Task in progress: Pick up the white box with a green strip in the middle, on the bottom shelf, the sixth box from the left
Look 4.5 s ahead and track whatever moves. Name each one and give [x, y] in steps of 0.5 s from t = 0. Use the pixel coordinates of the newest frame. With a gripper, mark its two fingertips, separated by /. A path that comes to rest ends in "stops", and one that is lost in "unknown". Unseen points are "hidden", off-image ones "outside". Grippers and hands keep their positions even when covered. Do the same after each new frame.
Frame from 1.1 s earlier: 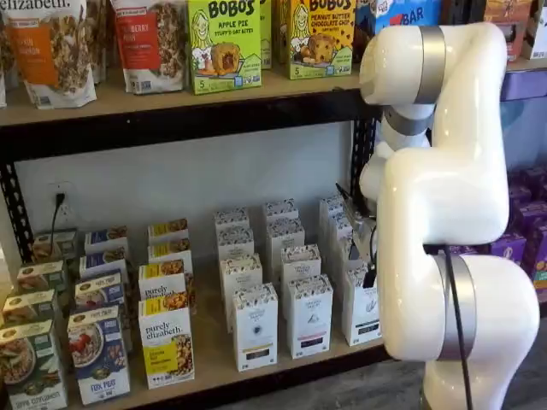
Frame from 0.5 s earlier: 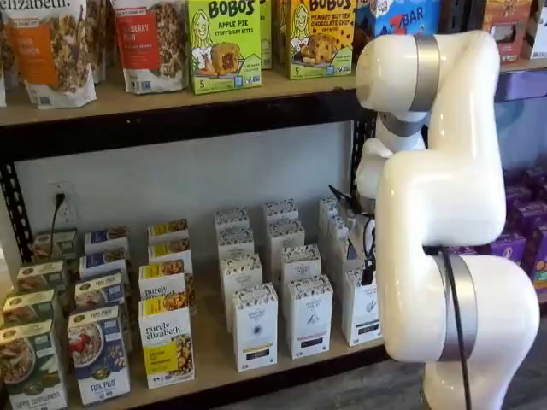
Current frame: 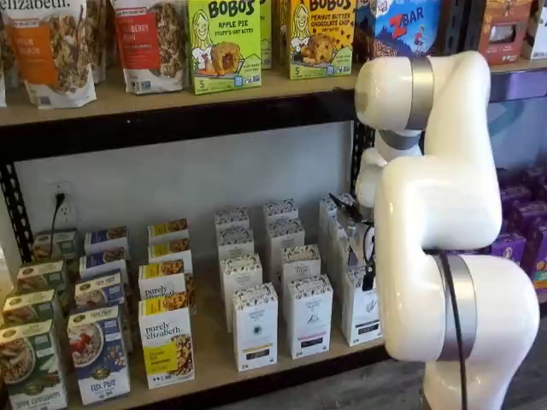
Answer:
white box with green strip: [365, 305] [365, 305] [365, 305] [365, 305] [365, 305] [366, 306] [369, 307] [373, 305] [377, 299] [377, 285]
robot gripper: [351, 270]/[389, 263] [350, 278]/[387, 272] [350, 282]/[386, 275] [351, 285]/[385, 278] [351, 285]/[383, 279] [353, 285]/[383, 279] [355, 286]/[385, 280] [359, 285]/[390, 279] [363, 277]/[395, 271] [363, 260]/[396, 254]

